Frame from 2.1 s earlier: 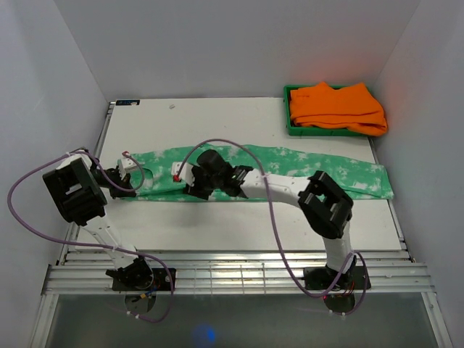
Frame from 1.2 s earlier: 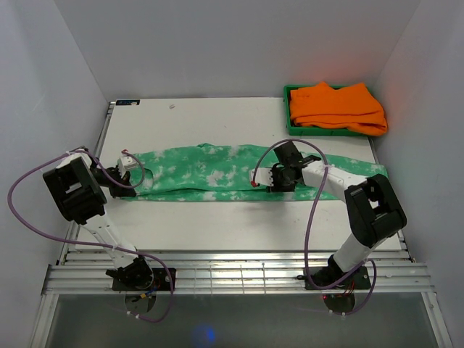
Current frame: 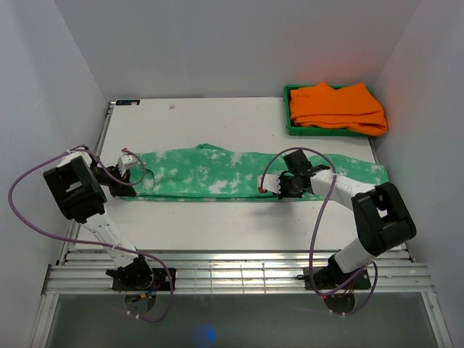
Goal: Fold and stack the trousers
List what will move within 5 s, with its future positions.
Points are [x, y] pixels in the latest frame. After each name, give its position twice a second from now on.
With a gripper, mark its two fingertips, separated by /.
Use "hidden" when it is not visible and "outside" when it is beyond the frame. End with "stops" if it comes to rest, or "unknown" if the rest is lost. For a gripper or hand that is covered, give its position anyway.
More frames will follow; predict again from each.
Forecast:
green tie-dye trousers: [250, 176] [243, 178] [236, 180] [229, 181] [228, 181] stops
robot's left gripper: [135, 194]/[135, 194] [134, 194]/[134, 194] [113, 170]/[118, 180] [182, 175]/[184, 183] [181, 184]/[184, 188] [181, 183]/[184, 187] [180, 181]/[184, 185] [180, 180]/[183, 183] [179, 179]/[183, 183] [174, 169]/[181, 176] [171, 169]/[179, 174]
robot's right gripper: [287, 192]/[287, 192] [286, 195]/[286, 195] [279, 192]/[279, 192] [264, 204]/[264, 188] [340, 178]/[350, 173] [354, 200]/[364, 202] [355, 206]/[359, 207] [371, 200]/[371, 200] [370, 211]/[373, 211] [340, 175]/[349, 172] [302, 202]/[305, 199]

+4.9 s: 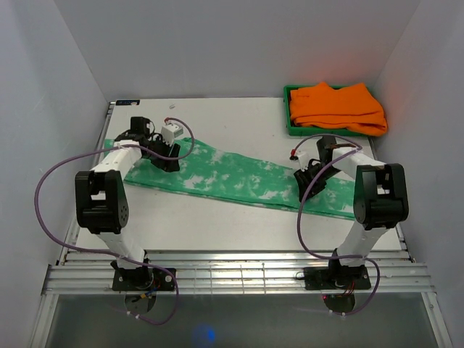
green tie-dye trousers: [228, 178] [239, 178] [241, 178] [249, 178] [252, 178] [251, 178] [251, 178] [251, 178] [248, 175] [245, 169] [247, 167]
robot's left gripper: [171, 163]/[180, 169] [169, 188]/[174, 195] [176, 163]/[182, 170] [183, 142]/[192, 148] [195, 143]/[202, 144] [199, 152]/[206, 153] [198, 145]/[203, 147] [200, 146]/[212, 152] [189, 140]/[201, 149] [190, 122]/[201, 135] [186, 117]/[202, 128]
robot's right gripper: [301, 201]/[305, 199] [324, 197]/[327, 194] [281, 146]/[291, 136] [222, 174]/[225, 171] [225, 195]/[225, 193] [225, 195]/[225, 194] [224, 195]/[224, 195] [224, 195]/[224, 195] [223, 195]/[223, 195] [220, 188]/[220, 188] [222, 197]/[226, 187]

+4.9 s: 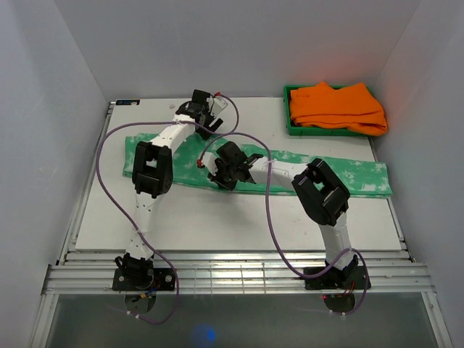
green tie-dye trousers: [247, 167] [246, 165] [241, 164] [235, 168] [226, 177] [226, 177] [223, 176] [215, 175] [205, 175] [197, 174] [196, 174]
robot's left gripper: [191, 120]/[205, 133] [166, 103]/[186, 110] [165, 134]/[181, 136] [139, 165]/[153, 161] [121, 173]/[137, 170] [129, 175]/[145, 174] [128, 174]/[145, 172] [131, 177]/[147, 176] [134, 182]/[150, 180] stops
robot's right gripper: [220, 188]/[221, 186] [234, 191]/[242, 178] [281, 173]/[289, 168] [298, 187]/[309, 180] [349, 181]/[369, 179] [362, 196]/[376, 200] [362, 191]/[363, 191] [315, 161]/[316, 161] [250, 175]/[251, 175] [226, 183]/[227, 183] [217, 185]/[218, 185]

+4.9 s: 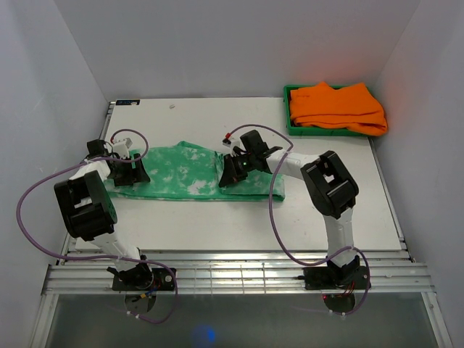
green tie-dye trousers: [196, 174] [195, 174] [212, 175] [219, 175] stops
robot's left gripper: [135, 182]/[150, 179] [138, 180]/[153, 177] [182, 156]/[194, 158] [149, 160]/[165, 157] [169, 153]/[183, 155] [220, 170]/[233, 167] [235, 176]/[245, 173] [240, 175]/[240, 175] [234, 175]/[234, 175] [231, 177]/[231, 177] [230, 177]/[230, 177]
robot's right gripper: [219, 185]/[220, 185] [207, 185]/[215, 183] [264, 153]/[270, 150] [284, 173]/[291, 171] [310, 168]/[321, 169] [304, 178]/[315, 183] [303, 177]/[313, 182] [303, 177]/[312, 182] [303, 177]/[312, 181] [305, 173]/[313, 177] [292, 168]/[295, 169]

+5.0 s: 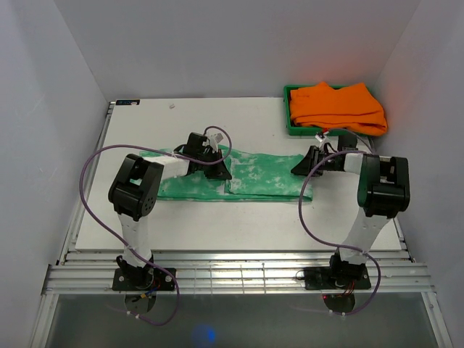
green tie-dye trousers: [218, 175] [216, 174] [215, 175] [214, 175] [214, 175] [229, 175] [241, 173] [250, 170] [250, 168] [245, 168] [234, 169]
robot's left gripper: [230, 177]/[230, 177] [228, 177]/[228, 177] [226, 177]/[226, 177] [224, 179]/[229, 178] [197, 161]/[210, 158] [127, 174]/[144, 169] [148, 182]/[157, 176] [170, 185]/[170, 185] [169, 185]/[175, 181] [167, 177]/[174, 172] [175, 176]/[175, 176]
robot's right gripper: [292, 170]/[294, 171] [295, 169]/[300, 171] [296, 189]/[299, 191] [307, 174]/[317, 176] [303, 181]/[304, 182] [317, 176]/[317, 176] [327, 167]/[327, 167] [328, 146]/[328, 146] [319, 137]/[319, 137] [312, 135]/[312, 135] [268, 133]/[268, 133]

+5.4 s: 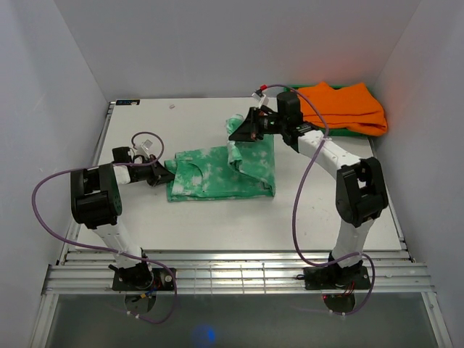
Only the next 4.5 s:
green tie-dye trousers: [227, 167] [219, 175] [217, 175] [216, 175] [214, 175] [213, 175] [213, 175] [213, 175] [209, 175] [209, 175]
robot's left gripper: [177, 177]/[177, 177] [179, 180]/[179, 180] [180, 181]/[180, 181] [181, 181]/[181, 181] [172, 184]/[178, 179] [155, 181]/[163, 175] [167, 158]/[175, 156] [166, 164]/[177, 161] [168, 166]/[168, 166] [168, 175]/[168, 175]
robot's right gripper: [229, 138]/[229, 138] [193, 162]/[193, 162] [181, 165]/[181, 165] [172, 171]/[172, 171] [171, 174]/[171, 174] [167, 174]/[175, 176] [214, 132]/[222, 129] [250, 156]/[263, 153] [247, 158]/[257, 158] [244, 157]/[251, 161]

